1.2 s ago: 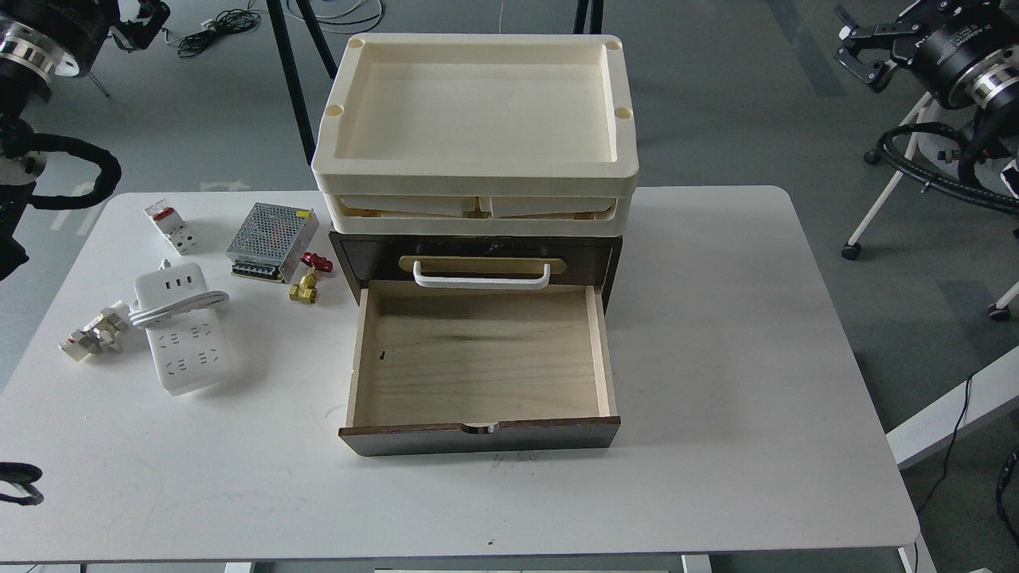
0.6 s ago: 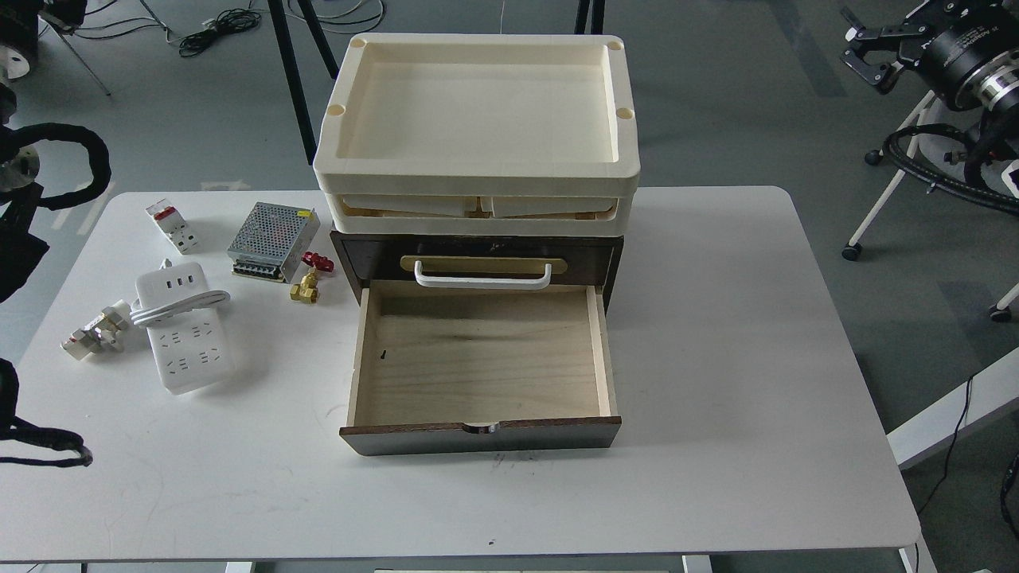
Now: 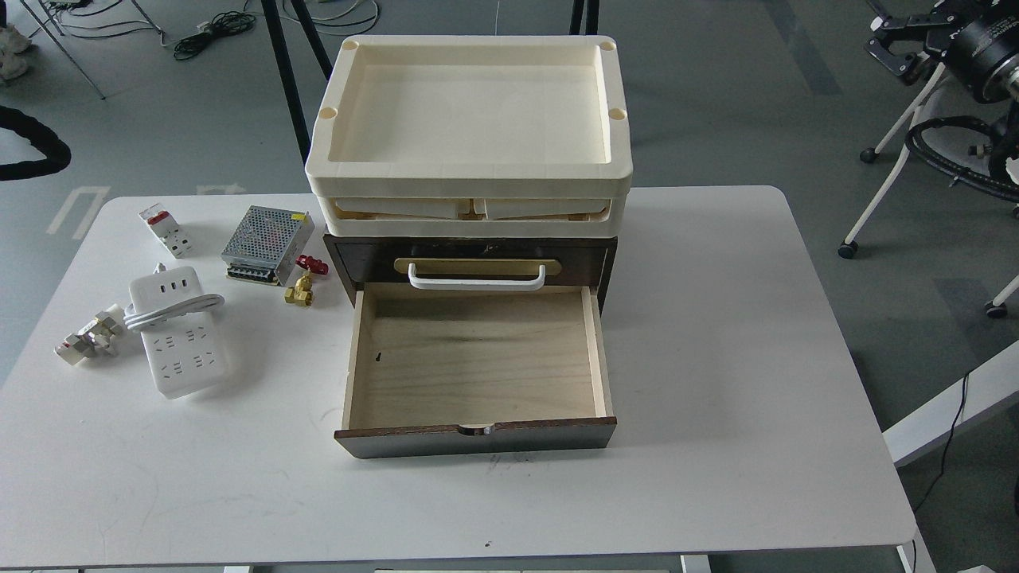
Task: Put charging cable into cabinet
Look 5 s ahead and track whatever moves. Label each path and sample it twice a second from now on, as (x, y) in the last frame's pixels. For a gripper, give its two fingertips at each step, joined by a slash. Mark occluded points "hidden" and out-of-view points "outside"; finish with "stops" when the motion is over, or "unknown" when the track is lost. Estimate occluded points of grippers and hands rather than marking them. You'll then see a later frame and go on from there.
white power strip with coiled cable: (178, 329) (178, 329) (178, 329) (178, 329) (178, 329) (178, 329) (179, 329) (180, 329) (172, 306) (150, 282) (166, 301)
robot's left gripper: outside outside (166, 324)/(114, 281) (195, 302)/(147, 267) (201, 311)/(158, 276) (196, 316)/(165, 288) (184, 308)/(168, 293) (177, 305)/(177, 305) (178, 276)/(178, 276) (107, 237)/(107, 237) (106, 270)/(106, 270)
robot's right gripper: outside outside outside/(919, 14) outside/(944, 62) outside/(948, 63) outside/(951, 70) outside/(952, 75) outside/(951, 79) outside/(951, 79) outside/(953, 77) outside/(954, 86)

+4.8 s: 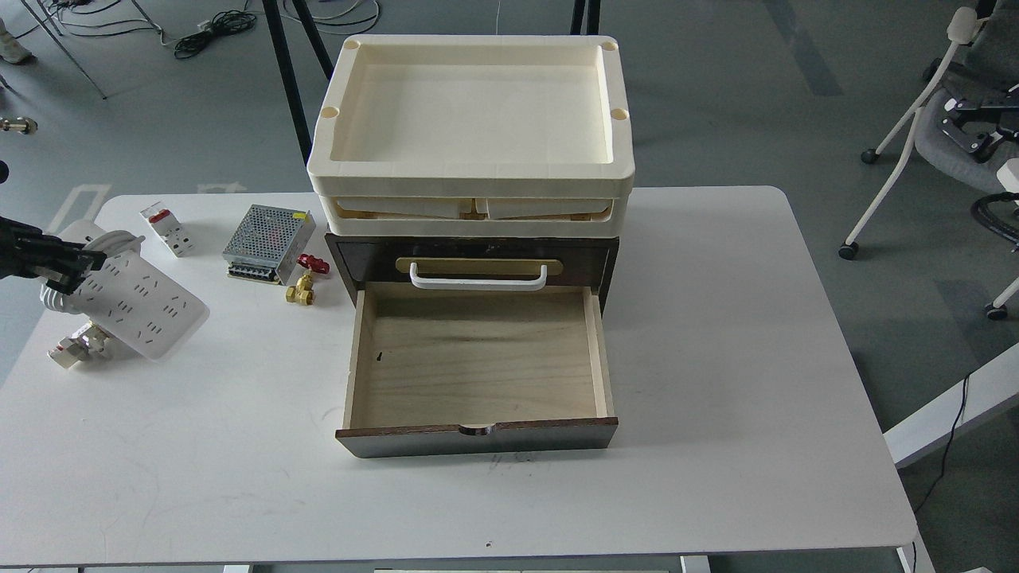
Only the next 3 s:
white power strip with coiled cable: (126, 291) (245, 322) (430, 368) (441, 347) (444, 333) (453, 342) (462, 352)
robot's left gripper: (91, 252)/(91, 252) (200, 275)/(200, 275) (381, 334)/(381, 334) (412, 310)/(412, 310) (418, 319)/(418, 319) (437, 329)/(426, 355) (357, 268)/(352, 315)
robot's right gripper: outside/(953, 79) outside/(957, 91) outside/(999, 87) outside/(995, 105) outside/(994, 117) stops

